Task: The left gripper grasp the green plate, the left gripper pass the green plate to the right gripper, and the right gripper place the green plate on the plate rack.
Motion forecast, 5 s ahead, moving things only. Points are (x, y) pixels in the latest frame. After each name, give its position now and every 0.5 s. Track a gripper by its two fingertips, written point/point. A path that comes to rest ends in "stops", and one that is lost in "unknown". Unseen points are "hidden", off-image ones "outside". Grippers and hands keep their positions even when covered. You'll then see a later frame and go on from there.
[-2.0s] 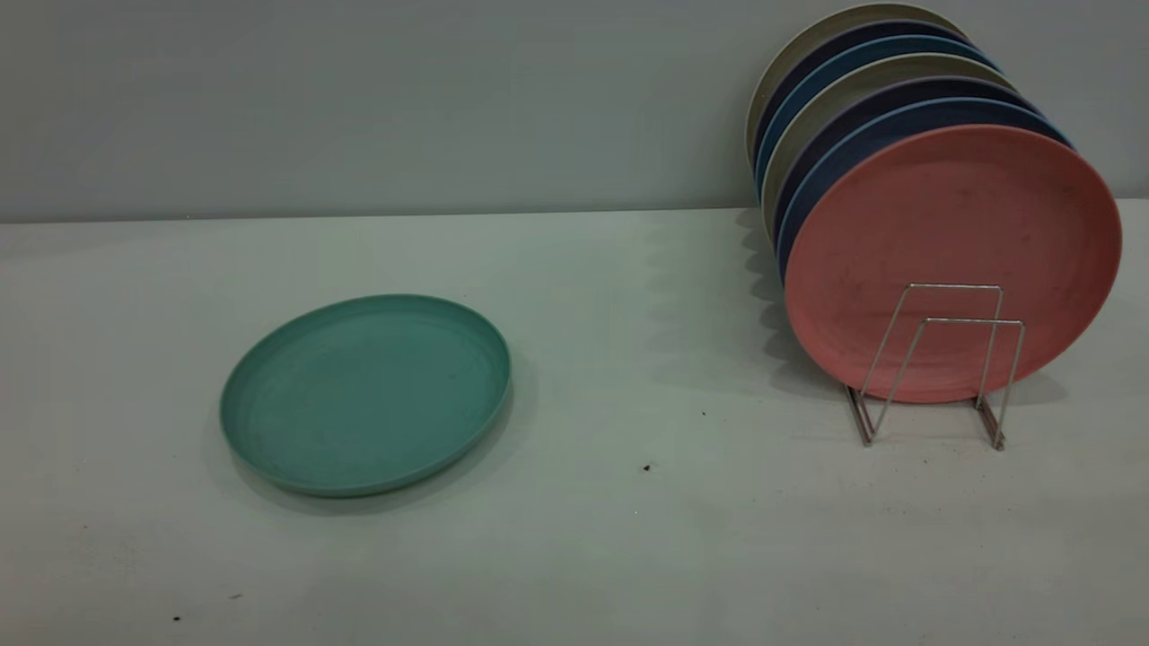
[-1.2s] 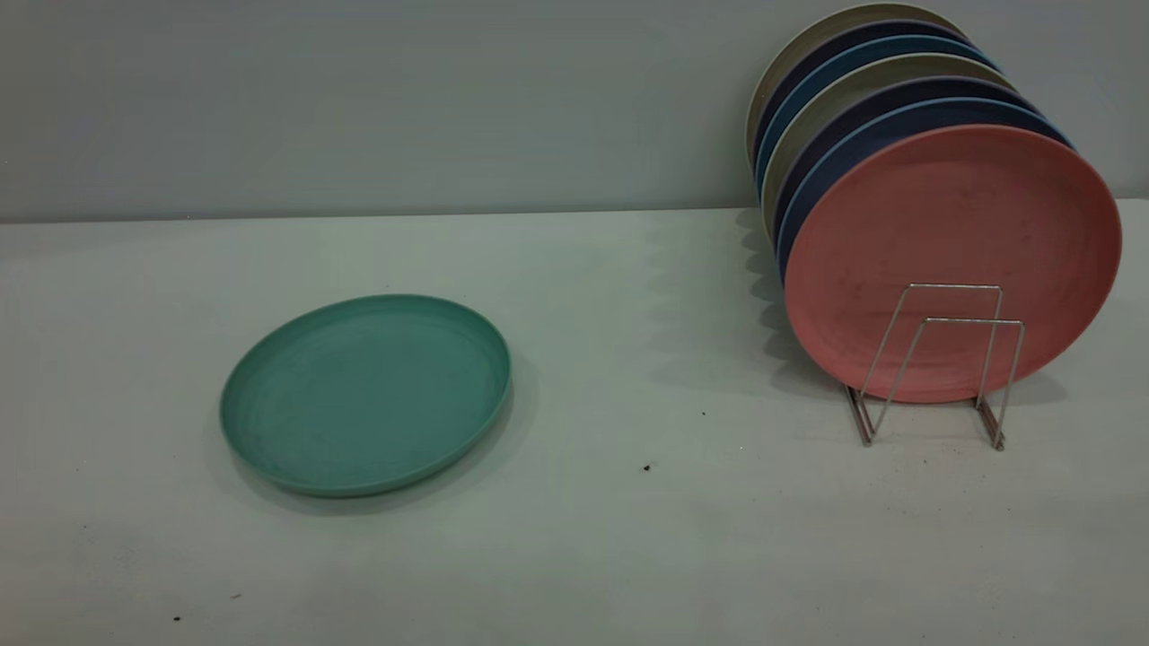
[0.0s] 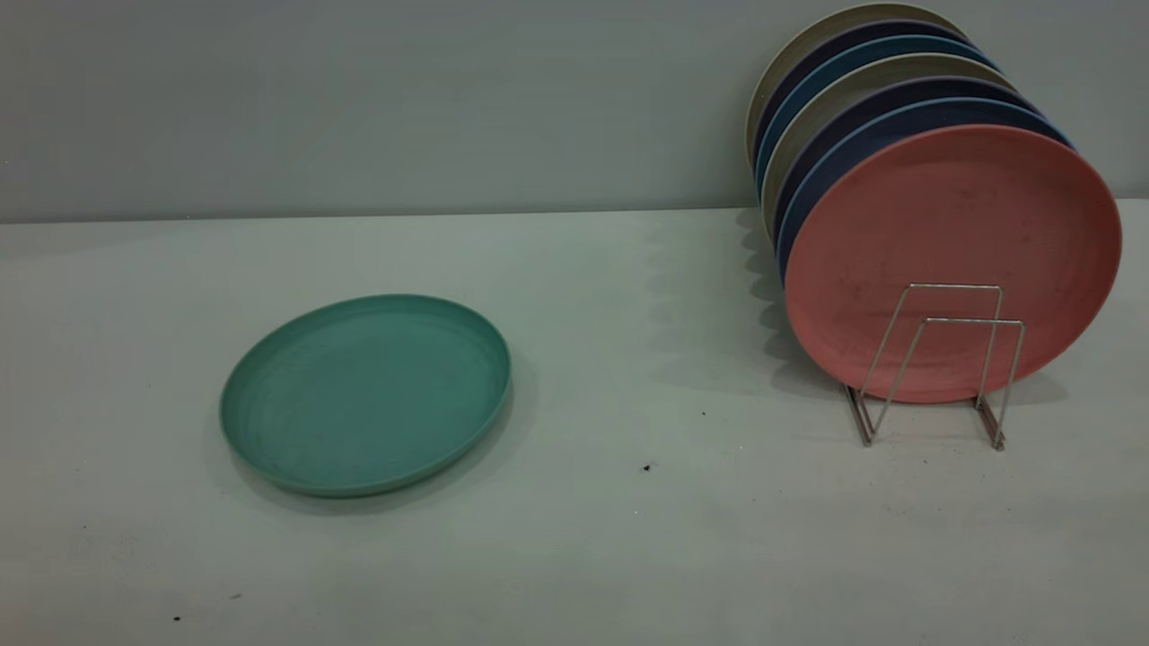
green plate: (366, 395) (366, 395) (366, 395) (366, 395) (366, 395) (366, 395) (370, 395) (349, 365) (409, 300) (566, 313) (640, 311)
robot's left gripper: outside outside outside (230, 303)/(276, 256) (144, 426)/(191, 376) (210, 462)/(248, 415) (250, 455)/(262, 438) (234, 423)/(235, 421) (282, 326)/(283, 325) (421, 311)/(422, 310) (490, 329)/(492, 328)
robot's right gripper: outside outside outside outside outside outside outside outside (951, 232)/(992, 252) (850, 284)/(882, 307) (840, 287)/(870, 310)

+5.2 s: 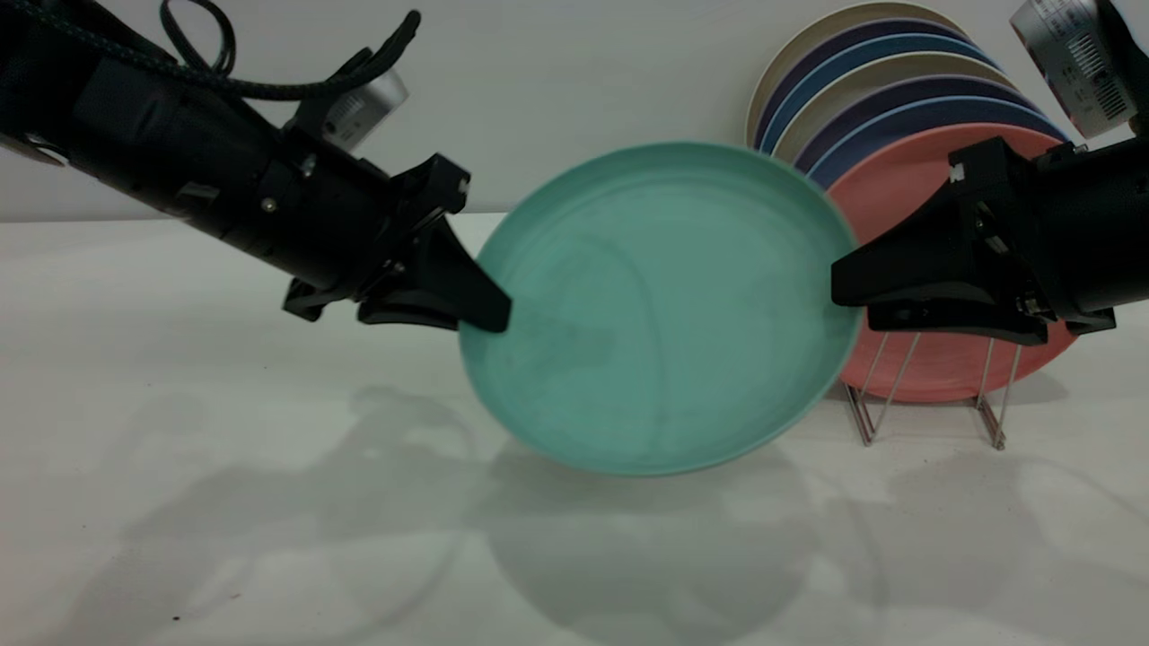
green plate: (661, 309) (712, 288) (748, 302) (840, 272) (968, 177) (1018, 143) (999, 181) (981, 219) (976, 247) (972, 270) (968, 294)
robot's left gripper: (505, 318)/(507, 317) (541, 301)/(543, 300) (508, 281)/(541, 212) (220, 339)/(251, 280) (126, 335)/(172, 293) (126, 336)/(171, 293) (125, 333)/(172, 292) (125, 331)/(172, 291) (125, 329)/(173, 289) (55, 311)/(113, 288) outside
robot's right gripper: (839, 285)/(869, 309) (836, 279)/(846, 289) (853, 294)/(859, 298) (937, 245)/(942, 242) (1086, 41)/(1088, 33) (1102, 27)/(1103, 18) (1058, 48)/(1059, 39) (1031, 125)/(1031, 117) (1021, 159)/(1020, 137) (1030, 100)/(1047, 58) outside

